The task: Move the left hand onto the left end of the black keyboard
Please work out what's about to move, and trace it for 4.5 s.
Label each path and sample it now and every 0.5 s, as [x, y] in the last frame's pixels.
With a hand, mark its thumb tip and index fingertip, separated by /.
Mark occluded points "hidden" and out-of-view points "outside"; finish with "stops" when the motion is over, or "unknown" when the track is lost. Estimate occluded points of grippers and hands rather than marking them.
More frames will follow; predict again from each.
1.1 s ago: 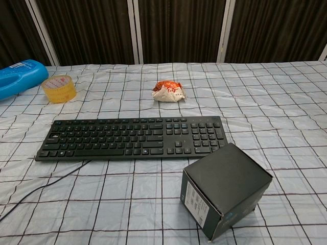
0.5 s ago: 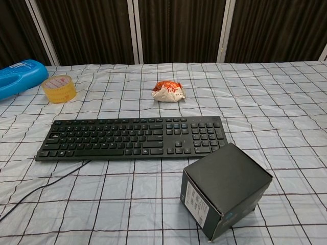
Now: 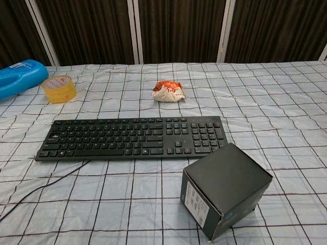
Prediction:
left robot hand: outside outside [0, 127]/[32, 104] [9, 146]/[49, 128] [25, 149]/[60, 135] [31, 149]/[61, 136] [40, 153]/[67, 140] [44, 153]/[71, 137] stops

